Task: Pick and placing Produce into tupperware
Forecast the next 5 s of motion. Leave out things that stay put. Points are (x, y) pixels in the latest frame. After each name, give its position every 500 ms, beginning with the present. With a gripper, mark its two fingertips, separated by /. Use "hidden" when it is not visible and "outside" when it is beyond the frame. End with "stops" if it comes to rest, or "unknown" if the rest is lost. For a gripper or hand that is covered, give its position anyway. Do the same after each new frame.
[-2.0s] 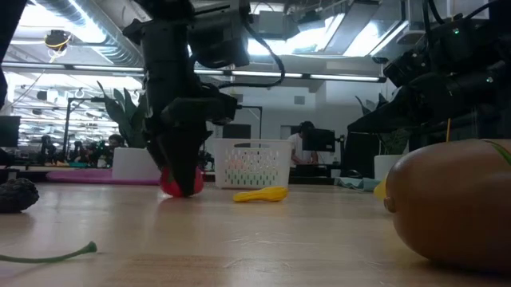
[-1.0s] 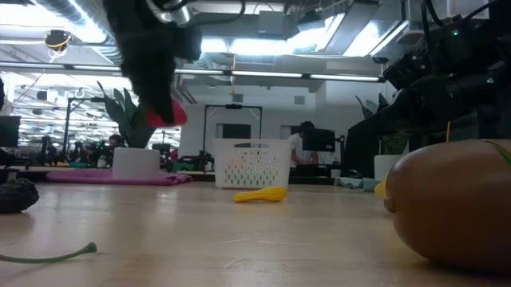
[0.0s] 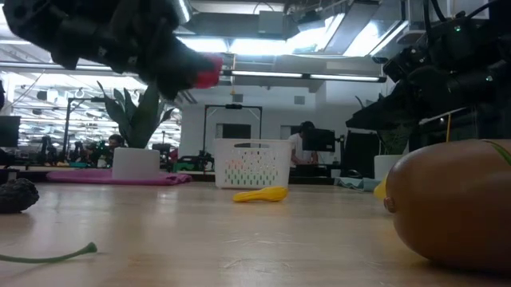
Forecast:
red toy fruit: (204, 71) (217, 81) (231, 91) (244, 99) (254, 109) (249, 120) (244, 120) (247, 146) (244, 153) (244, 157) (244, 160)
robot's left gripper: (218, 78)/(214, 66) (219, 69)/(217, 58) (225, 96)/(230, 88) (255, 103)/(264, 98) (259, 116)/(268, 113) (252, 123)/(260, 122) (246, 124)/(254, 123) (247, 146)/(255, 147) (244, 153)/(252, 155) (244, 153)/(253, 155) (245, 143)/(257, 144)

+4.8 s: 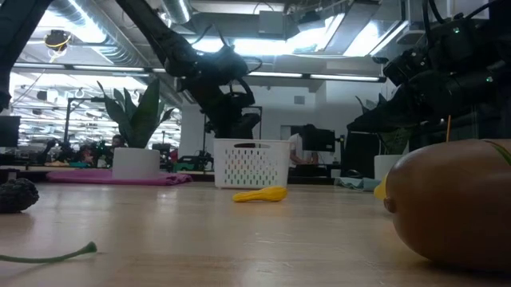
robot's left gripper: (245, 149)/(255, 151) (252, 117)/(262, 118) (233, 84)/(240, 82) (186, 56)/(179, 45) (168, 49)/(153, 34) (138, 73)/(99, 47) (115, 72)/(56, 39) (116, 72)/(58, 40) stops
robot's right gripper: (356, 125)/(348, 130) (356, 125)/(348, 130) (361, 125)/(349, 127) (366, 106)/(350, 111) (390, 56)/(356, 71) (430, 13)/(385, 40) (442, 106)/(395, 109) (454, 169)/(422, 161) (446, 199)/(428, 186) (438, 223)/(422, 204) (437, 221)/(424, 206)

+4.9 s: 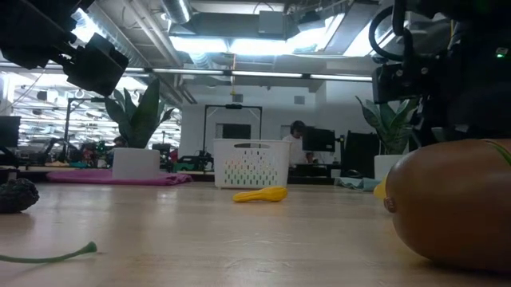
pink toy peach: hidden hidden hidden (399, 116) (384, 92) (376, 65) (357, 77) (334, 90) (303, 100) (278, 111) (274, 115)
robot's left gripper: (118, 73)/(61, 41) (118, 72)/(61, 41) (118, 72)/(61, 41) (118, 72)/(62, 41) (157, 52)/(118, 26) (182, 47)/(149, 25) (207, 81)/(200, 68) (211, 87)/(207, 75) (211, 96)/(208, 87) (208, 109)/(204, 100) (205, 115)/(197, 106)
robot's right gripper: (437, 221)/(423, 205) (431, 217)/(424, 208) (431, 206)/(424, 199) (396, 113)/(394, 115) (371, 85)/(366, 93) (375, 60)/(368, 69) (348, 76)/(347, 82) (331, 92)/(332, 97) (293, 110)/(297, 113) (261, 114)/(265, 117) (263, 127)/(267, 130)

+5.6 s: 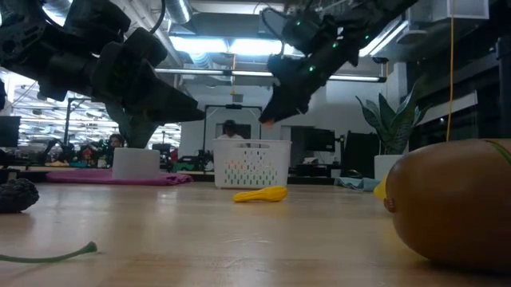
pink toy peach: (269, 119) (263, 152) (260, 158) (260, 161) stops
robot's left gripper: (205, 116)/(197, 107) (204, 117)/(196, 108) (204, 117)/(196, 108) (207, 106)/(199, 97) (209, 91)/(200, 79) (202, 83)/(186, 69) (196, 79)/(176, 63) (193, 77)/(170, 60) (185, 76)/(157, 57) (183, 77)/(153, 59) (182, 79)/(152, 65)
robot's right gripper: (262, 123)/(265, 125) (258, 155)/(261, 156) (254, 152)/(259, 154) (267, 121)/(271, 125) (331, 80)/(326, 90) (381, 82)/(363, 96) (386, 51)/(364, 72) (400, 37)/(375, 61) (399, 74)/(377, 90) (401, 110)/(405, 117) (386, 101)/(389, 113)

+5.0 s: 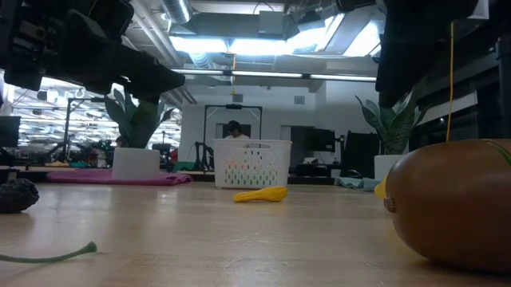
robot's left gripper: (182, 79)/(152, 65) (182, 79)/(152, 65) (182, 80)/(152, 66) (182, 80)/(152, 66) (182, 81)/(151, 65) (182, 81)/(151, 65) (182, 82)/(151, 67) (180, 87)/(150, 73) stops
robot's right gripper: (386, 101)/(389, 113) (375, 99)/(379, 113) (377, 95)/(383, 117) (369, 93)/(387, 119) (402, 133)/(433, 145) (406, 179)/(435, 177) (391, 192)/(421, 188) (380, 211)/(414, 202) (394, 216)/(427, 205) (401, 214)/(422, 207) (415, 216)/(432, 209)

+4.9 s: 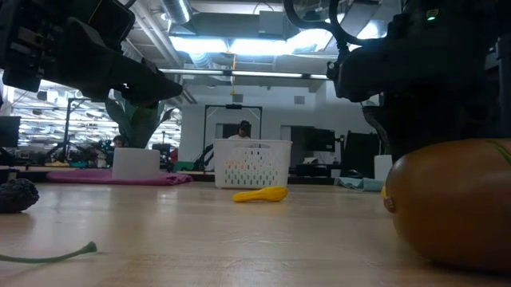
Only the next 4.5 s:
yellow toy lemon: (408, 190) (390, 143) (372, 96) (362, 110) (356, 94) (351, 65) (343, 82) (335, 94) (310, 98) (281, 104)
robot's left gripper: (180, 89)/(149, 75) (180, 89)/(149, 75) (179, 89)/(149, 74) (180, 89)/(149, 74) (181, 83)/(151, 66) (181, 83)/(151, 67) (195, 95)/(187, 87) (200, 102)/(199, 96) stops
robot's right gripper: (413, 216)/(431, 210) (394, 184)/(409, 183) (360, 98)/(369, 102) (356, 126)/(362, 133) (336, 83)/(335, 93) (346, 58)/(338, 72) (334, 72)/(332, 82) (326, 92)/(331, 101) (302, 96)/(309, 103) (268, 104)/(278, 110)

